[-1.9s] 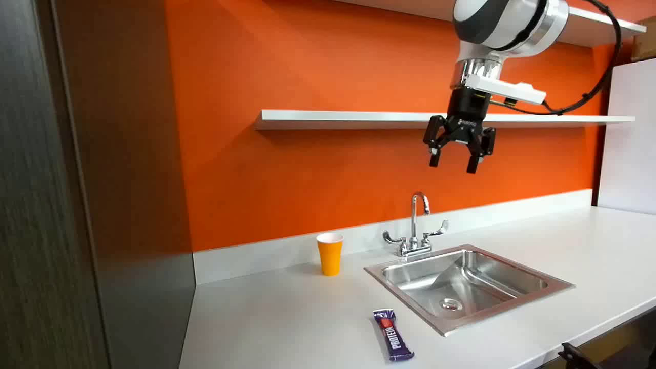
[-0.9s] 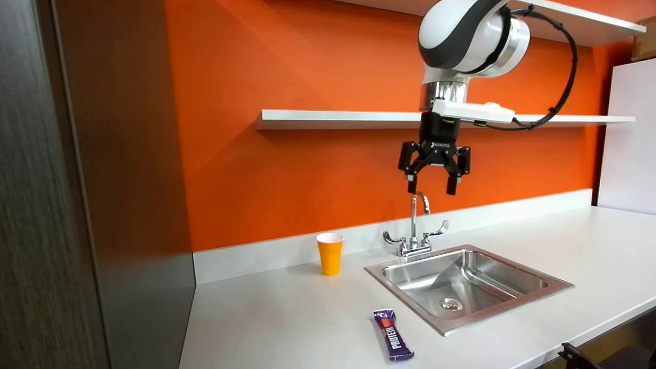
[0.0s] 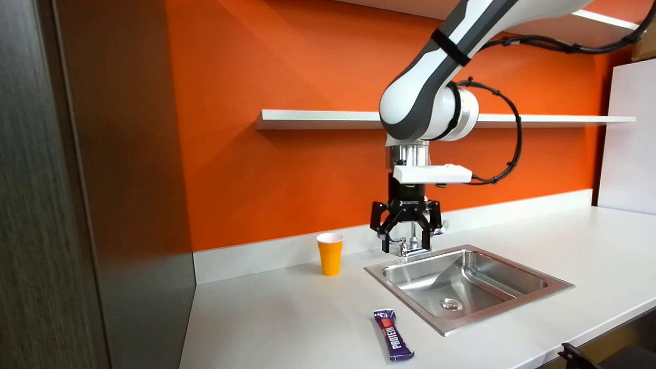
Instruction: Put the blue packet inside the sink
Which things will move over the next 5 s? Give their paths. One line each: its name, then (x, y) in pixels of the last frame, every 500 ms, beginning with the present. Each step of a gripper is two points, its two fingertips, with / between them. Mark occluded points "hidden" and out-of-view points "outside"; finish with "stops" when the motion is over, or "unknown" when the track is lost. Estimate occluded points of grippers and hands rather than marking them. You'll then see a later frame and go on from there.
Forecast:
blue protein bar packet: (393, 335) (393, 335) (393, 335) (393, 335) (393, 335) (393, 335) (393, 335) (394, 334) (395, 333) (392, 316) (388, 282)
gripper: (424, 247)/(388, 250) (421, 272)/(385, 278) (417, 292)/(381, 298) (412, 308)/(376, 315) (414, 321)/(377, 328) (414, 326)/(378, 333) (415, 327)/(378, 334) (409, 331)/(382, 337) (400, 335)/(389, 337) (395, 319)/(385, 320) (391, 285)/(381, 286)

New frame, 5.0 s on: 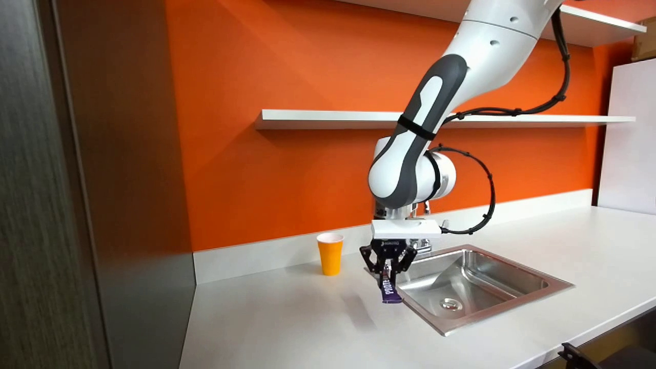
blue protein bar packet: (388, 282) (404, 256) (419, 256) (432, 271) (439, 279) (443, 291) (446, 304) (447, 308) (448, 312) stops
gripper: (391, 285)/(381, 286) (407, 260)/(397, 260) (423, 262)/(414, 262) (436, 277)/(427, 276) (445, 285)/(435, 284) (448, 297)/(439, 296) (452, 311)/(442, 310) (459, 311)/(436, 308) (456, 283)/(427, 278) (460, 270)/(430, 269) (479, 267)/(449, 270)

